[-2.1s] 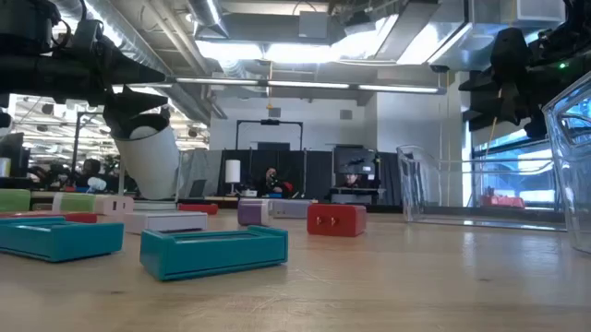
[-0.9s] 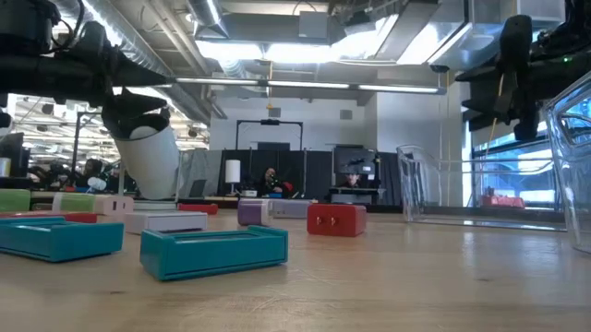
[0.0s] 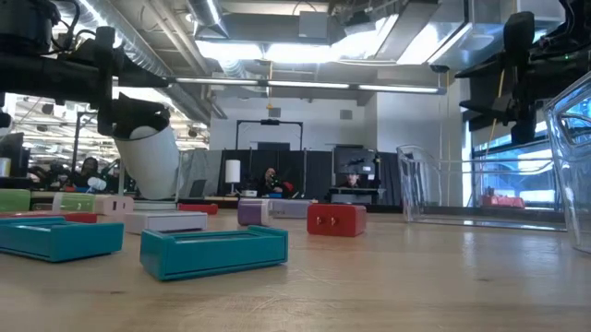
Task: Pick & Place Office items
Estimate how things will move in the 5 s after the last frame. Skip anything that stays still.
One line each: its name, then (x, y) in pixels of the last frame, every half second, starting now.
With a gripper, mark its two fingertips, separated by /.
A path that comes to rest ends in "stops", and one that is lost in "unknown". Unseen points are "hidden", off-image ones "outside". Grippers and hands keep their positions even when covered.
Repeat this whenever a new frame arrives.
purple USB charger: (253, 212) (253, 212) (253, 212) (253, 212) (253, 212) (253, 212) (253, 212) (248, 213) (276, 167) (305, 121) (333, 76)
robot's left gripper: (166, 110)/(170, 88) (165, 111)/(170, 88) (167, 76)/(168, 49) (191, 77)/(195, 50) (240, 60)/(249, 38) (278, 109)/(287, 94) (274, 166)/(267, 153) (259, 211)/(252, 213) (258, 222)/(256, 224) (299, 155)/(304, 154) (343, 80)/(350, 79)
robot's right gripper: (455, 77)/(459, 103) (455, 78)/(459, 104) (454, 69)/(456, 97) (459, 30)/(459, 58) (441, 20)/(443, 47) (431, 28)/(434, 52) (432, 40)/(436, 63) (432, 44)/(435, 67) (432, 45)/(435, 68) (431, 43)/(435, 70) (406, 46)/(413, 75)

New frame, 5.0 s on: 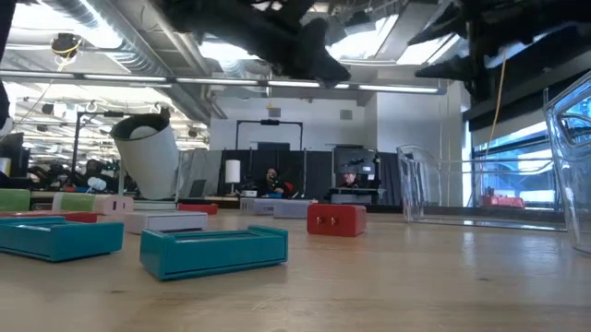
purple USB charger: (333, 76) (352, 80) (357, 83) (359, 82) (358, 83) (378, 75) (397, 68) (422, 65) (462, 97) (481, 150) (483, 188)
robot's left gripper: (343, 80)/(350, 79) (360, 85)/(368, 85) (359, 88)/(368, 89) (366, 83)/(373, 83) (365, 80)/(373, 81) (366, 74)/(377, 75) (356, 84)/(373, 80) (353, 86)/(371, 79) (344, 88)/(364, 81) (346, 115)/(364, 98) (347, 128)/(363, 107)
robot's right gripper: (406, 46)/(413, 75) (372, 54)/(387, 86) (347, 70)/(367, 104) (345, 72)/(361, 101) (348, 77)/(356, 92) (348, 80)/(356, 94) (377, 79)/(385, 92) (418, 57)/(425, 69) (461, 92)/(471, 101) (466, 154)/(479, 163) (473, 191)/(486, 196)

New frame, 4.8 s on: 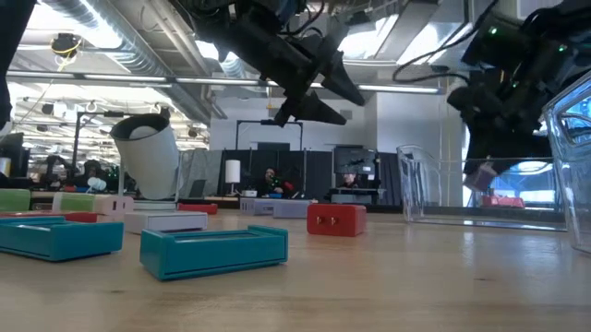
purple USB charger: (481, 178) (486, 203) (482, 207) (478, 211) stops
flat red box: (46, 220) (46, 220) (46, 220) (46, 220) (46, 220) (46, 220) (54, 216) (72, 205) (114, 181) (252, 110) (308, 71)
robot's left gripper: (347, 123)/(364, 104) (331, 145)/(349, 124) (300, 166)/(320, 145) (229, 174)/(250, 146) (76, 185)/(98, 181) (38, 182)/(80, 188) (1, 223)/(52, 230) (14, 235)/(48, 239) (131, 183)/(159, 176) (279, 106)/(296, 95) (308, 77)/(321, 74)
robot's right gripper: (467, 176)/(480, 183) (470, 200)/(484, 205) (465, 199)/(481, 204) (452, 186)/(472, 196) (419, 141)/(431, 154) (415, 137)/(426, 149) (415, 137)/(426, 149) (415, 137)/(425, 148) (401, 126)/(412, 140) (371, 70)/(377, 99) (357, 29)/(360, 65)

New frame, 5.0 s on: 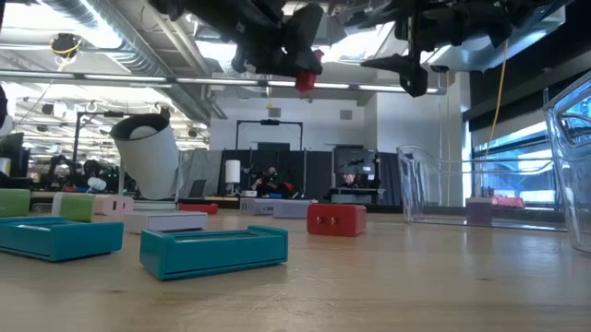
flat red box: (308, 71) (321, 92) (325, 101) (327, 105) (329, 107) hidden hidden hidden hidden hidden hidden
robot's left gripper: (308, 77)/(321, 74) (322, 97)/(333, 92) (325, 107)/(336, 106) (327, 108)/(336, 108) (327, 106)/(338, 106) (323, 105)/(340, 99) (321, 108)/(338, 100) (315, 119)/(332, 113) (326, 123)/(343, 105) (340, 100)/(360, 68) (346, 64)/(367, 24)
robot's right gripper: (357, 29)/(360, 65) (334, 60)/(348, 87) (321, 87)/(336, 112) (325, 98)/(334, 112) (328, 102)/(332, 108) (353, 108)/(358, 114) (398, 7)/(400, 18) outside outside outside outside

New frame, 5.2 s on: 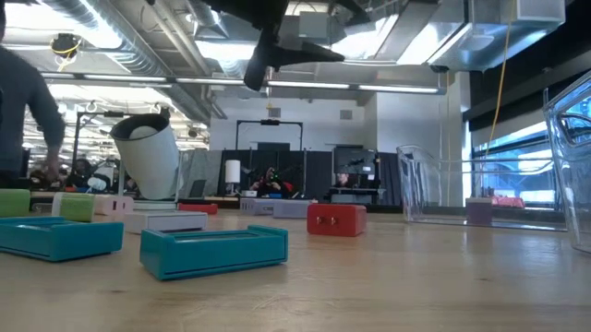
flat white box: (165, 223) (165, 223) (165, 223) (165, 223) (165, 223) (165, 223) (165, 223) (165, 223) (187, 200) (245, 143) (306, 28)
robot's left gripper: (346, 56)/(366, 14) (347, 49)/(368, 4) (349, 43)/outside (354, 34)/outside (242, 157)/(266, 130) (169, 188)/(193, 181) (150, 210)/(175, 208) (140, 230)/(164, 233) (141, 231)/(158, 232) (222, 163)/(240, 156) (300, 53)/(319, 43)
robot's right gripper: outside outside outside outside outside outside/(514, 4) outside/(501, 12) outside/(501, 16) outside/(500, 16) outside/(496, 17) outside/(482, 16)

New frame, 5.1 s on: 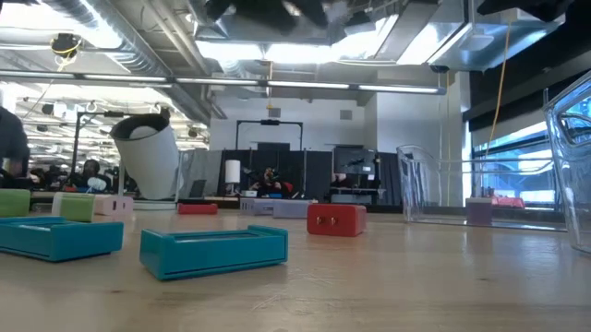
flat white box: (319, 2) hidden hidden hidden hidden (440, 2) (442, 6) (444, 9) (446, 11) hidden hidden
robot's left gripper: (307, 36)/(326, 26) outside outside outside outside (438, 4)/outside (440, 10)/outside (432, 22)/(460, 9) (436, 9)/outside outside outside
robot's right gripper: outside/(481, 14) outside/(481, 11) outside/(481, 7) outside/(497, 3) outside outside outside/(452, 22) (432, 4)/(437, 17) (437, 8)/(442, 20) outside outside

